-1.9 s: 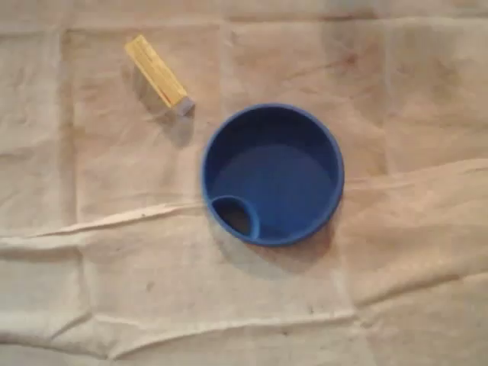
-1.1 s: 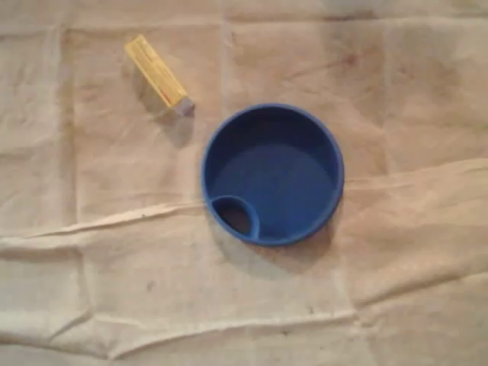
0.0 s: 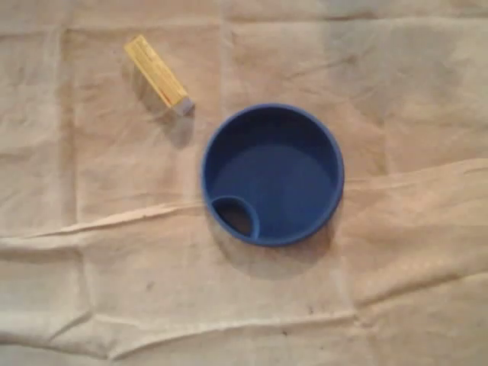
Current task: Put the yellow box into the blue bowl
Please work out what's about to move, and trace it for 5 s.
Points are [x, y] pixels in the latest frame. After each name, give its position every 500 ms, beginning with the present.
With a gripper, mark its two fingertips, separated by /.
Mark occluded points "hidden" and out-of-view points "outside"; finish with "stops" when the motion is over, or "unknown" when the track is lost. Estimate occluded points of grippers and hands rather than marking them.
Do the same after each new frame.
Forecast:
black robot gripper: outside outside outside outside [152, 4]/[197, 9] [141, 19]/[189, 18] [123, 45]/[176, 33] [104, 71]/[162, 47] [110, 82]/[167, 55] [115, 92]/[172, 63] [133, 95]/[179, 67]

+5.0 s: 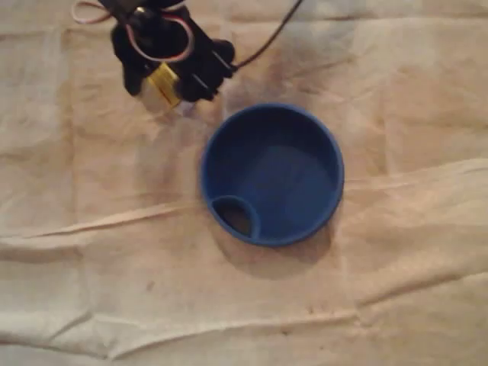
yellow box: [159, 75] [159, 75] [161, 76] [162, 77] [165, 77] hidden [147, 43] [130, 28] [214, 79] [252, 120] [265, 143]
black robot gripper: [133, 95]/[179, 67] [152, 112]/[191, 79] [159, 117]/[195, 81] [166, 121]/[199, 83] [175, 117]/[202, 84] [186, 98]/[203, 83] [168, 78]/[186, 61] [154, 62]/[170, 39] [249, 108]/[257, 83] [289, 147]/[293, 120] [304, 167]/[307, 140]

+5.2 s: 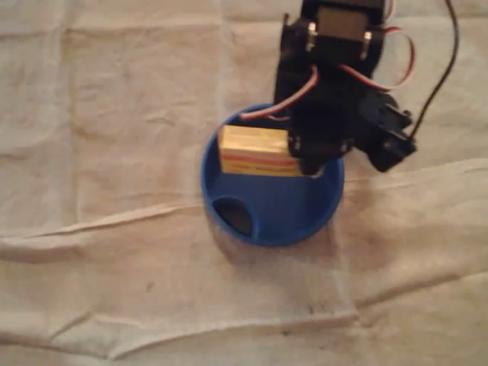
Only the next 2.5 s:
yellow box: [270, 152] [271, 159] [280, 185] stops
black robot gripper: [310, 174]/[312, 146] [311, 179]/[312, 146] [314, 183]/[315, 140] [339, 119]/[342, 85] [352, 70]/[356, 37] outside

